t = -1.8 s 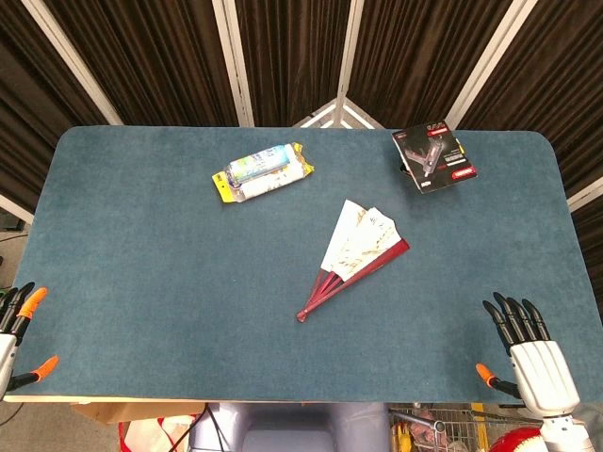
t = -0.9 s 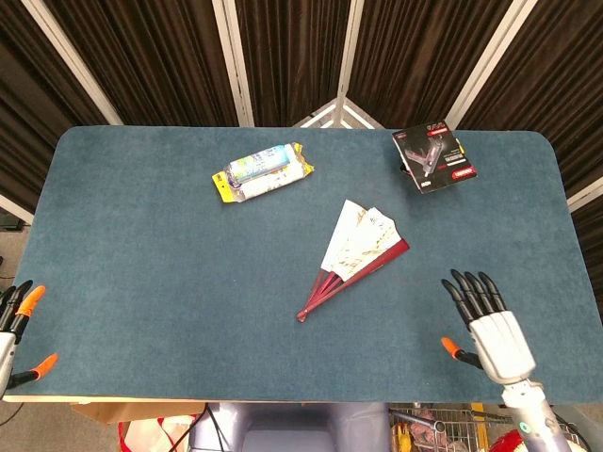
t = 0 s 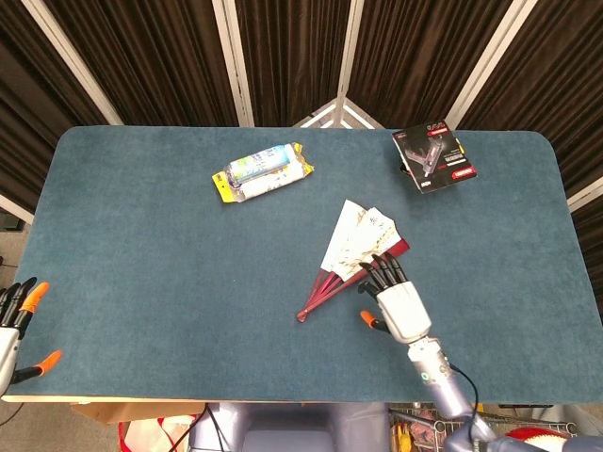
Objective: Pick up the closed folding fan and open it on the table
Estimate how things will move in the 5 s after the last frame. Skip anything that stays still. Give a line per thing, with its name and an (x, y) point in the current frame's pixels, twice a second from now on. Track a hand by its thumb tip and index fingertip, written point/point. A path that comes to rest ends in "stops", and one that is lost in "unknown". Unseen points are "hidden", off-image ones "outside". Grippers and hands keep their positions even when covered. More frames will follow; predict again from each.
paper folding fan with red ribs: (358, 250) (358, 250) (358, 250) (358, 250) (358, 250) (358, 251) (359, 252) (360, 251) (355, 250) (338, 240) (326, 220)
left robot hand: (60, 351)/(48, 283) (63, 349)/(50, 282) (63, 349)/(51, 281) (63, 348)/(50, 280) (63, 347)/(50, 280) (64, 347)/(50, 279) (64, 347)/(51, 279) (65, 347)/(51, 279) (67, 347)/(52, 279) (69, 338)/(53, 270) (89, 301)/(70, 230)
right robot hand: (362, 312)/(359, 290) (346, 308)/(346, 285) (341, 303)/(342, 285) (335, 301)/(336, 286) (330, 301)/(330, 287) (327, 301)/(328, 288) (324, 299)/(326, 289) (322, 292)/(326, 281) (320, 279)/(324, 269) (315, 258)/(320, 249) (309, 240)/(316, 231)

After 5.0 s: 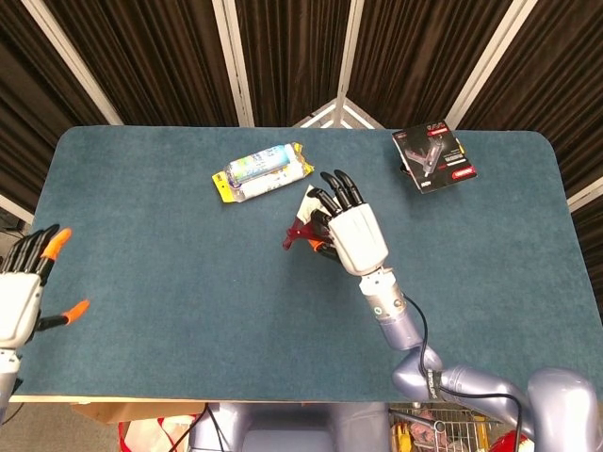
paper folding fan with red ribs: (326, 220) (313, 225) (307, 231) (301, 236) (298, 237) (300, 238) (296, 241) (288, 234) (287, 223) (292, 213) (314, 216)
left robot hand: (89, 301)/(70, 230) (142, 239)/(144, 191) (194, 235)/(199, 197) (241, 233)/(249, 204) (263, 238)/(269, 215) (261, 227)/(255, 226) (264, 238)/(273, 212) (260, 236)/(266, 219) (248, 227)/(252, 218) (236, 215)/(240, 205) (237, 221)/(240, 213)
right robot hand: (309, 240)/(316, 231) (296, 246)/(302, 236) (291, 253)/(297, 244) (287, 260)/(292, 250) (284, 262)/(290, 252) (285, 262)/(291, 252) (282, 265)/(287, 255) (292, 268)/(295, 258) (310, 266)/(313, 257) (336, 260)/(340, 251) (353, 260)/(358, 251)

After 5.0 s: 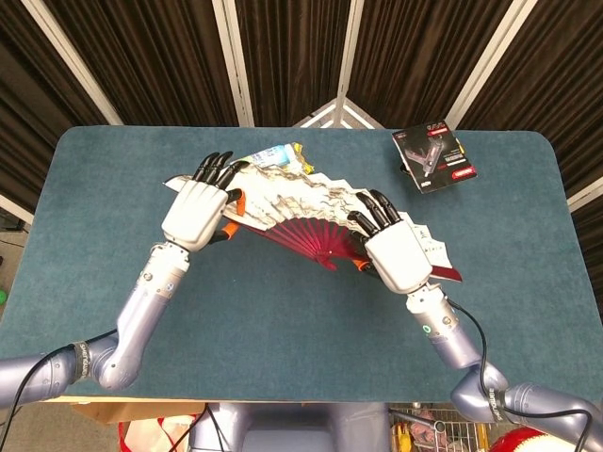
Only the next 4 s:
paper folding fan with red ribs: (314, 216) (317, 226) (318, 234) (328, 241) (340, 248) (351, 253) (355, 260) (352, 265) (348, 267)
left robot hand: (237, 221)/(240, 213) (240, 233)/(243, 224) (240, 241)/(243, 233) (238, 244)/(245, 222) (235, 249)/(247, 214) (231, 255)/(246, 213) (226, 255)/(242, 206) (218, 256)/(233, 203) (212, 256)/(227, 202)
right robot hand: (353, 260)/(358, 251) (356, 267)/(360, 258) (358, 273)/(363, 265) (361, 276)/(361, 262) (366, 281)/(358, 252) (376, 294)/(354, 234) (383, 310)/(352, 256) (381, 315)/(349, 267) (378, 314)/(351, 274)

